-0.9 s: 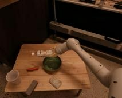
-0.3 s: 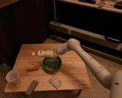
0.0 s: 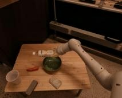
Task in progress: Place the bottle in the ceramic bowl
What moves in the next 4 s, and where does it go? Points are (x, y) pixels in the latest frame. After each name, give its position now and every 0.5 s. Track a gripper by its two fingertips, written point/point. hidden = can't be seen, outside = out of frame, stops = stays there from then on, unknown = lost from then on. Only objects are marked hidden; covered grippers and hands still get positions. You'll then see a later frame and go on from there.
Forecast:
clear plastic bottle with white label: (45, 53) (45, 53) (46, 53) (46, 53) (47, 52) (48, 52) (48, 53) (49, 55) (50, 62)
robot's right gripper: (52, 54)/(52, 56) (52, 54)/(52, 56) (53, 54)/(53, 56) (53, 54)/(53, 56) (54, 54)/(54, 55) (54, 53)/(54, 56) (54, 52)/(54, 58) (55, 50)/(55, 60) (56, 50)/(55, 60)

